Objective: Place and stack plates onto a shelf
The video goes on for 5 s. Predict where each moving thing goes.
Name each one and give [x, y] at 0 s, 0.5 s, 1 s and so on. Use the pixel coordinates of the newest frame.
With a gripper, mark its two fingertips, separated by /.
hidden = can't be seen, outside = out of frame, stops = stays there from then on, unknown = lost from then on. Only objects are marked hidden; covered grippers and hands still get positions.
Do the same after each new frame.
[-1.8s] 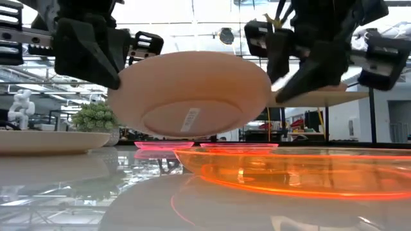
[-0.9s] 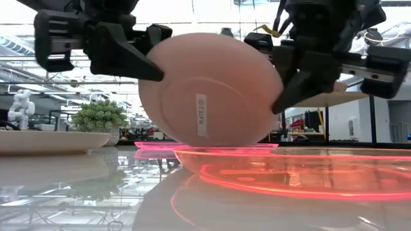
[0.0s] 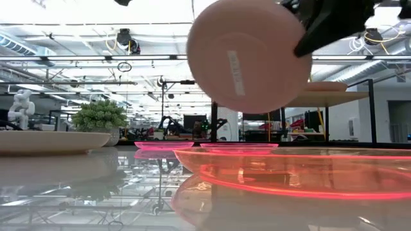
peach plate with label: [249, 55] [258, 19] [270, 25] [290, 48] [303, 61] [309, 66] [310, 72] [311, 79] [312, 82] [312, 85] [312, 85]
robot's left gripper: outside [161, 20]/outside [153, 38]/[147, 18] [144, 46]/[136, 24] [144, 60]/[135, 44] [144, 59]/[134, 45] [144, 59]/[133, 47] [144, 59]/[133, 47] [144, 59]/[133, 46] [144, 59]/[133, 46] [141, 58]/[121, 38]
robot's right gripper: [296, 53]/[296, 53] [293, 12]/[293, 12] [295, 20]/[295, 20] [307, 42]/[307, 42] [313, 54]/[313, 54] [316, 60]/[316, 60] [319, 74]/[319, 74] [319, 75]/[319, 75] [321, 76]/[319, 75] [326, 66]/[325, 66] [310, 47]/[309, 50]

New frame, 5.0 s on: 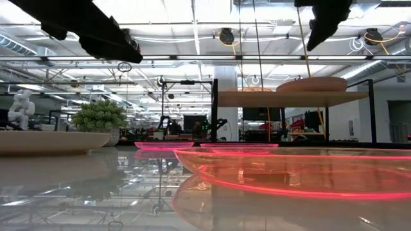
translucent pink plate: [239, 148] [239, 148] [239, 148] [239, 148] [239, 148] [239, 148] [239, 148] [240, 148] [240, 146] [241, 142] [245, 118]
robot's left gripper: [141, 58]/[121, 38] [150, 49]/[111, 44] [191, 74]/[183, 84] [203, 103]/[196, 116] [206, 124]/[198, 138] [212, 134]/[204, 148] [210, 141]/[204, 151] [209, 144]/[205, 150] [207, 147]/[204, 151] [207, 148]/[207, 149] [211, 117]/[211, 117]
robot's right gripper: [310, 47]/[309, 50] [309, 49]/[305, 53] [327, 55]/[321, 60] [329, 55]/[323, 59] [329, 54]/[323, 59] [323, 52]/[317, 56] [321, 50]/[315, 55] [321, 50]/[315, 54] [321, 50]/[315, 54] [308, 47]/[303, 51] [306, 47]/[301, 51]

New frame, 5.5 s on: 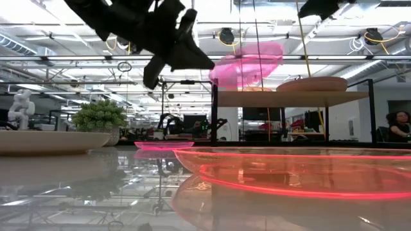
translucent pink plate: [246, 65] [252, 39] [252, 52] [251, 65] [250, 76] [249, 79] [250, 85] [251, 91] stops
robot's left gripper: [214, 66]/[214, 66] [225, 38]/[225, 38] [230, 12]/[230, 12] [241, 49]/[241, 49] [240, 75]/[240, 75] [238, 76]/[238, 76] [239, 78]/[239, 79] [240, 62]/[241, 67] [219, 49]/[220, 50] [212, 40]/[211, 38] [219, 22]/[218, 16]
robot's right gripper: [303, 12]/[299, 17] outside outside outside outside/[328, 1] outside outside outside outside/[328, 6] [369, 0]/[355, 13] outside

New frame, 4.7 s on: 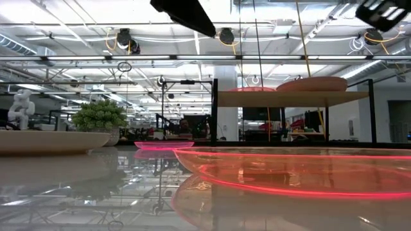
off-white plate: hidden hidden hidden hidden hidden hidden hidden hidden hidden [363, 32] [331, 24]
robot's left gripper: [214, 33]/[213, 29] [220, 16]/[220, 9] [223, 10]/[224, 2] [223, 10]/[224, 1] [223, 12]/[224, 4] [223, 13]/[224, 5] [223, 13]/[224, 5] [223, 12]/[224, 4] [219, 11]/[219, 2] [209, 33]/[207, 28] [204, 38]/[201, 33]

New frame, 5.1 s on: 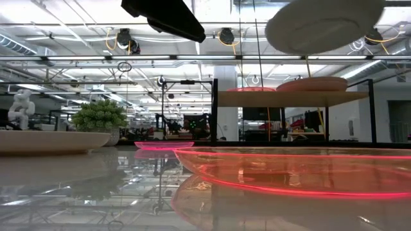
off-white plate: [325, 22] [310, 22] [311, 36] [308, 46] [308, 56] [310, 67] [314, 74] [314, 79] [311, 81] stops
robot's left gripper: [204, 38]/[201, 33] [204, 38]/[201, 33] [203, 38]/[201, 33] [203, 38]/[201, 33] [203, 38]/[201, 32] [203, 38]/[201, 32] [202, 39]/[200, 34] [202, 39]/[200, 34] [202, 39]/[200, 34] [194, 52]/[193, 49] [175, 81]/[172, 83]
robot's right gripper: outside [317, 2]/[317, 2] [313, 23]/[313, 23] [305, 35]/[305, 35] [304, 43]/[304, 43] [305, 58]/[305, 58] [306, 67]/[306, 67] [307, 72]/[307, 71] [304, 65]/[305, 65] [301, 43]/[301, 44] [288, 15]/[288, 18]

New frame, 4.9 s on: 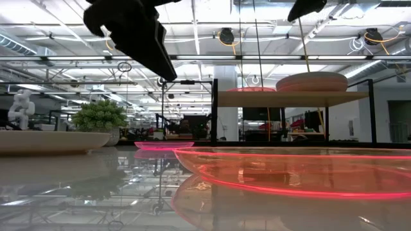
translucent pink plate: [164, 146] [164, 146] [164, 146] [164, 146] [164, 146] [164, 146] [164, 146] [164, 146] [165, 146] [167, 124] [176, 88]
robot's left gripper: [175, 78]/[173, 79] [175, 95]/[171, 99] [171, 107]/[170, 110] [158, 129]/[156, 134] [156, 138]/[154, 143] [157, 140]/[154, 145] [156, 142]/[154, 147] [156, 145]/[153, 150] [155, 147]/[154, 150] [154, 141]/[154, 141] [167, 84]/[167, 84]
robot's right gripper: [291, 18]/[290, 21] [290, 24]/[288, 26] [292, 28]/[290, 30] [293, 26]/[290, 29] [293, 26]/[290, 28] [293, 26]/[290, 28] [293, 26]/[290, 28] [293, 26]/[290, 28] [293, 26]/[290, 28] [293, 25]/[290, 28] [299, 17]/[296, 20]

